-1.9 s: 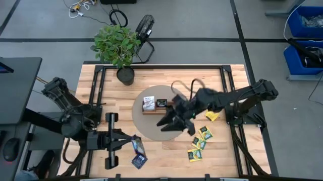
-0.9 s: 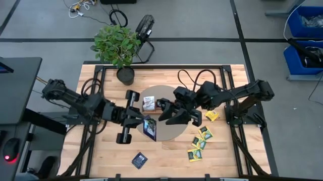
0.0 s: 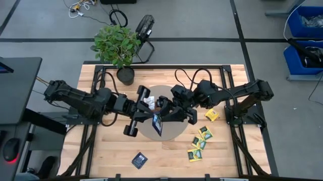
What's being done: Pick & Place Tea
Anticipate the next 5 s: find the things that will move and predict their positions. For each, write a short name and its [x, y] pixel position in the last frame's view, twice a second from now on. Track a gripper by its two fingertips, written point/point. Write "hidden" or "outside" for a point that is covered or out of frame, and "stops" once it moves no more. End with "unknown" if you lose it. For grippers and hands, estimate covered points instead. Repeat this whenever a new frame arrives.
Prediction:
dark blue tea packet: [157, 124] [154, 122] [154, 124] [156, 124] [162, 113] [166, 108] [165, 106] [163, 104] stops
robot's left gripper: [157, 115]/[157, 115] [158, 113]/[158, 113] [157, 112]/[157, 115] [143, 119]/[141, 123] [138, 126]/[137, 129] [137, 124]/[137, 127] stops
robot's right gripper: [161, 120]/[155, 117] [158, 119]/[158, 119] [159, 120]/[159, 120] [162, 125]/[162, 125] [169, 114]/[169, 114] [172, 107]/[172, 107] [171, 105]/[171, 105] [168, 103]/[168, 103] [166, 101]/[166, 101] [167, 101]/[167, 101] [167, 104]/[167, 104]

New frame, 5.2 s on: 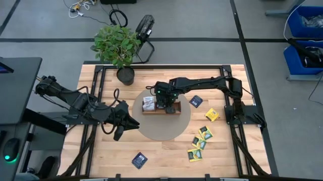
robot's left gripper: [140, 124]/[139, 127] [140, 124]/[139, 127] [139, 124]/[139, 127] [137, 131]/[137, 134] [140, 146]/[141, 149] [136, 156]/[137, 159] [135, 161]/[137, 163] [133, 159]/[139, 164] [133, 160]/[138, 167] [132, 161]/[139, 166] [132, 157]/[136, 160]
robot's right gripper: [165, 104]/[165, 104] [167, 105]/[166, 103] [169, 102]/[169, 98] [171, 103]/[172, 99] [173, 118]/[173, 113] [175, 131]/[175, 127] [172, 136]/[172, 131] stops

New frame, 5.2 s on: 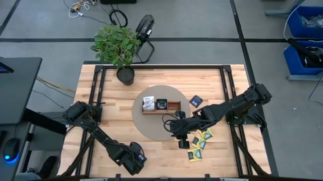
dark blue tea packet: [139, 160] [137, 152] hidden hidden hidden hidden [150, 132] [146, 130] [155, 136] [160, 141] [162, 149]
robot's left gripper: [133, 157]/[134, 158] [130, 153]/[132, 155] [130, 147]/[137, 153] [132, 147]/[138, 154] [133, 149]/[136, 152] [137, 151]/[137, 151] [149, 132]/[149, 132] [146, 127]/[146, 127] [155, 129]/[155, 130] [159, 142]/[159, 143] [164, 150]/[164, 150]
robot's right gripper: [172, 136]/[171, 132] [172, 136]/[171, 132] [172, 136]/[171, 132] [172, 136]/[171, 132] [172, 136]/[171, 132] [172, 136]/[172, 132] [168, 137]/[167, 132] [159, 126]/[157, 122] [160, 128]/[156, 124] [167, 130]/[163, 126] [165, 128]/[162, 123]

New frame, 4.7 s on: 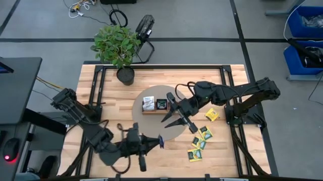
dark blue tea packet: [161, 142] [163, 154] [167, 147] [169, 145] [169, 145] [164, 151] [164, 152] [172, 147] [173, 145] [174, 143] [175, 141]
robot's left gripper: [161, 140]/[161, 141] [164, 154]/[164, 154] [168, 147]/[168, 147] [169, 144]/[169, 145] [169, 144]/[169, 145] [161, 155]/[161, 155] [162, 152]/[162, 153] [171, 146]/[172, 146] [172, 145]/[172, 145] [174, 141]/[174, 141] [173, 143]/[173, 143]
robot's right gripper: [165, 128]/[161, 123] [171, 135]/[167, 130] [172, 139]/[168, 135] [173, 143]/[171, 139] [172, 141]/[172, 141] [176, 138]/[176, 138] [182, 136]/[180, 134] [180, 144]/[172, 132] [182, 144]/[175, 135] [178, 145]/[172, 138] [177, 144]/[174, 140]

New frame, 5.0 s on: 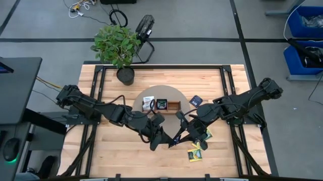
dark blue tea packet: [175, 141] [176, 144] [176, 142] [173, 129] [170, 120] [169, 117] [171, 117] [160, 127] [157, 128] [157, 127] [156, 126]
robot's left gripper: [173, 143]/[173, 143] [172, 143]/[173, 145] [170, 144]/[170, 149] [166, 125]/[167, 132] [153, 117]/[156, 124] [161, 116]/[164, 122] [164, 116]/[165, 117] [154, 123]/[154, 123] [146, 129]/[146, 129] [153, 125]/[153, 125] [154, 126]/[154, 126]
robot's right gripper: [177, 144]/[174, 140] [177, 144]/[176, 142] [179, 143]/[178, 142] [175, 129]/[174, 128] [174, 120]/[173, 119] [173, 118]/[172, 117] [173, 118]/[172, 117] [183, 130]/[179, 122] [176, 125]/[173, 115] [165, 130]/[162, 122] [158, 131]/[156, 124]

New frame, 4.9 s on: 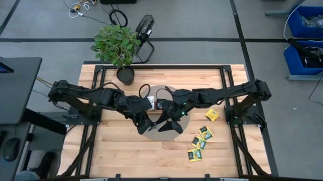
dark blue tea packet: [156, 125] [155, 128] [157, 129] [160, 127] [160, 123] [159, 117] [158, 111] [164, 102] [173, 97] [173, 99] [173, 101]
robot's left gripper: [154, 125]/[154, 125] [150, 130]/[151, 130] [156, 126]/[156, 126] [156, 125]/[156, 125] [157, 124]/[157, 124] [155, 127]/[156, 130] [146, 132]/[147, 135] [142, 133]/[144, 137] [146, 107]/[149, 109] [161, 99]/[166, 104] [161, 97]/[167, 103]
robot's right gripper: [159, 131]/[157, 124] [160, 128]/[157, 121] [160, 128]/[158, 120] [159, 126]/[158, 121] [159, 125]/[158, 122] [160, 123]/[160, 123] [156, 109]/[156, 109] [162, 102]/[162, 102] [177, 93]/[177, 93] [175, 96]/[175, 96] [175, 96]/[175, 96]

